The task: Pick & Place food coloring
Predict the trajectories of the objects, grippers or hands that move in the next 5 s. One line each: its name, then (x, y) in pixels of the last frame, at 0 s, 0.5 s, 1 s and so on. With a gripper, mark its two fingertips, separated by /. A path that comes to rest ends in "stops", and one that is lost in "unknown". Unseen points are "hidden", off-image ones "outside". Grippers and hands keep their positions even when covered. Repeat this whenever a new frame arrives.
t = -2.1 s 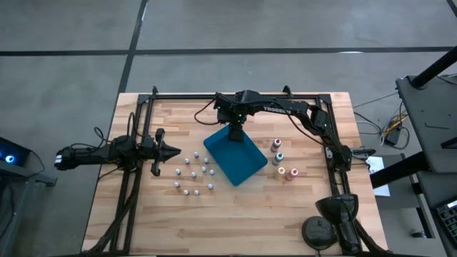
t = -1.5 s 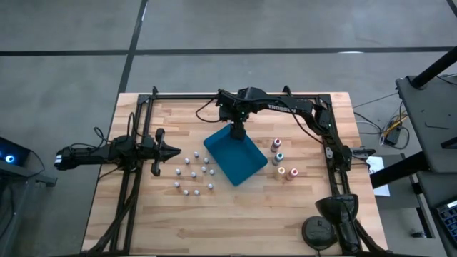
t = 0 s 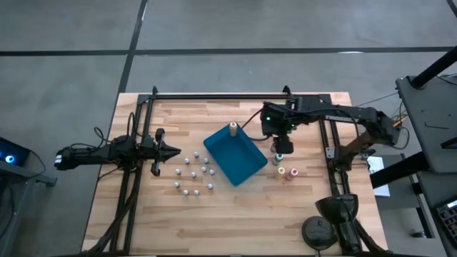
purple food coloring bottle: (276, 146) (276, 146) (276, 146) (276, 146) (276, 146) (276, 146) (276, 146) (272, 143) (262, 137) (253, 132) (246, 132)
robot's right gripper: (273, 140)/(272, 131) (279, 143)/(277, 135) (277, 143)/(275, 134) (278, 145)/(276, 137) (277, 146)/(275, 138) (278, 148)/(275, 140) (277, 146)/(276, 141) (274, 142)/(273, 138) (266, 134)/(265, 130) (255, 131)/(254, 127) (249, 131)/(249, 127)

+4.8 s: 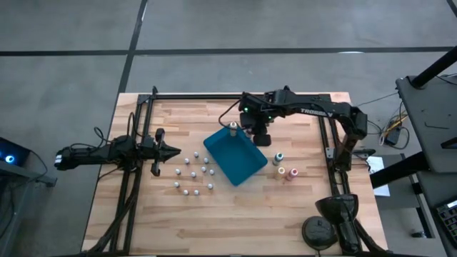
robot's right gripper: (252, 131)/(251, 126) (246, 132)/(246, 127) (240, 133)/(240, 129) (240, 133)/(240, 129) (241, 133)/(241, 129) (240, 132)/(240, 128) (241, 133)/(242, 129) (241, 134)/(241, 128) (241, 132)/(241, 125) (244, 137)/(244, 130) (247, 141)/(246, 134)

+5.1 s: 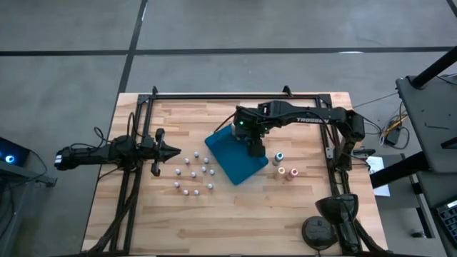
robot's right gripper: (248, 143)/(247, 136) (262, 151)/(260, 144) (277, 154)/(275, 147) (278, 156)/(276, 147) (282, 159)/(280, 149) (283, 161)/(280, 150) (281, 163)/(278, 152) (280, 162)/(277, 153) (280, 162)/(278, 154) (280, 161)/(279, 156) (277, 159)/(276, 155)

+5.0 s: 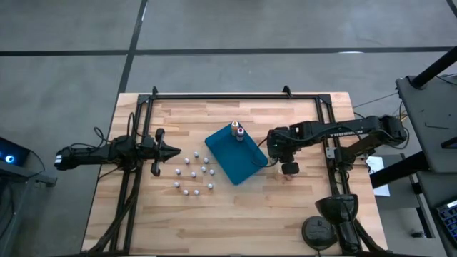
teal food coloring bottle: (275, 158) (267, 153) (258, 148) (252, 145) (246, 142) stops
robot's right gripper: (277, 159)/(276, 155) (269, 152)/(268, 147) (261, 149)/(260, 144) (250, 146)/(250, 141) (247, 142)/(247, 138) (246, 140)/(247, 136) (246, 139)/(247, 135) (245, 141)/(246, 137) (245, 141)/(246, 136) (250, 142)/(252, 135) (256, 150)/(257, 143)

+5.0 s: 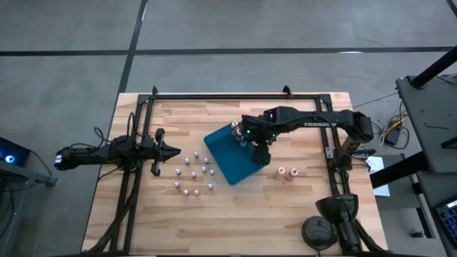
robot's right gripper: (256, 150)/(257, 143) (265, 157)/(265, 150) (283, 166)/(282, 158) (286, 175)/(283, 167) (285, 176)/(283, 168) (284, 176)/(282, 168) (281, 172)/(279, 164) (281, 174)/(279, 164) stops

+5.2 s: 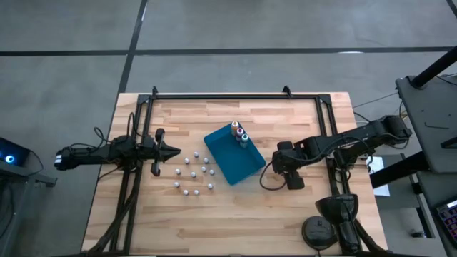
yellow food coloring bottle: (279, 173) (274, 169) (269, 165) (264, 161) (252, 152) (249, 148) stops
robot's right gripper: (281, 175)/(279, 167) (280, 172)/(279, 168) (277, 164)/(275, 159) (266, 158)/(265, 153) (253, 149)/(254, 145) stops

